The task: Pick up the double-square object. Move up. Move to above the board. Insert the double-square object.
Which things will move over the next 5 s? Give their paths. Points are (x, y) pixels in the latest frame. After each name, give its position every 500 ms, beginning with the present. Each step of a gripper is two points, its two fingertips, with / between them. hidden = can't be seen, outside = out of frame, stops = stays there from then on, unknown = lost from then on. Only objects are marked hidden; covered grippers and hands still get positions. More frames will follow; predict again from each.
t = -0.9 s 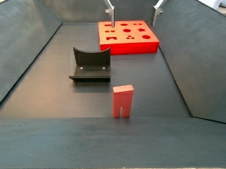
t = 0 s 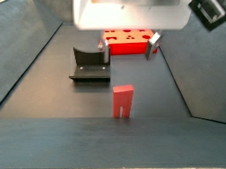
red double-square peg: (123, 101) (123, 101) (123, 101) (126, 101) (129, 101) (129, 101) (129, 86) (124, 66) (118, 42) (114, 19) (111, 0)
gripper: (109, 60)/(144, 59) (104, 74)/(143, 71) (112, 96)/(148, 90) (119, 108)/(133, 104) (121, 107)/(136, 104) (122, 108)/(136, 105) (122, 95)/(139, 92) (114, 77)/(132, 75) (106, 51)/(125, 49) (99, 19)/(122, 18) outside

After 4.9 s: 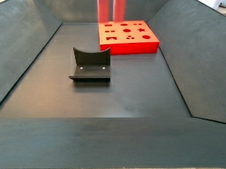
red double-square peg: (111, 0) hidden hidden hidden hidden hidden hidden (112, 1) (109, 8) (109, 16) (110, 19)
gripper: outside outside outside outside outside outside outside outside (106, 13)/(115, 13) (104, 19)/(113, 19) (104, 22)/(113, 22)

